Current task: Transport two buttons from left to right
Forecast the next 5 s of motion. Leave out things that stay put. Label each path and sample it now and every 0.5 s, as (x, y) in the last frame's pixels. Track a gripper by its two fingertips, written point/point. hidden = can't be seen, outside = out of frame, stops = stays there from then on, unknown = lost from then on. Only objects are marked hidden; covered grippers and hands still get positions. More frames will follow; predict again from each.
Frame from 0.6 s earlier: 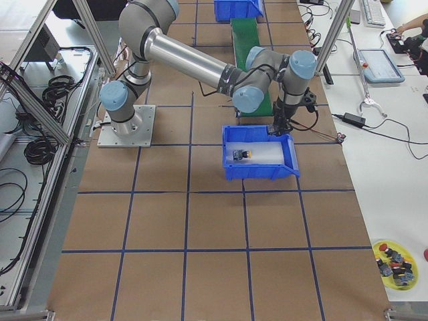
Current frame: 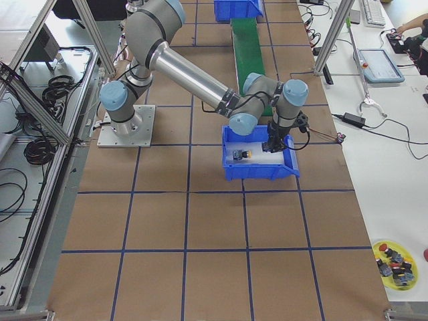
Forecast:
red-capped push button: (271, 146) (269, 150) (268, 153) stops
robot's right gripper: (269, 146)/(272, 154) (265, 152)/(268, 160) (265, 151)/(268, 161) (267, 143)/(273, 160) (272, 133)/(278, 150) (268, 95)/(274, 111) (250, 55)/(249, 69) (227, 43)/(225, 56) (224, 41)/(222, 54) stops

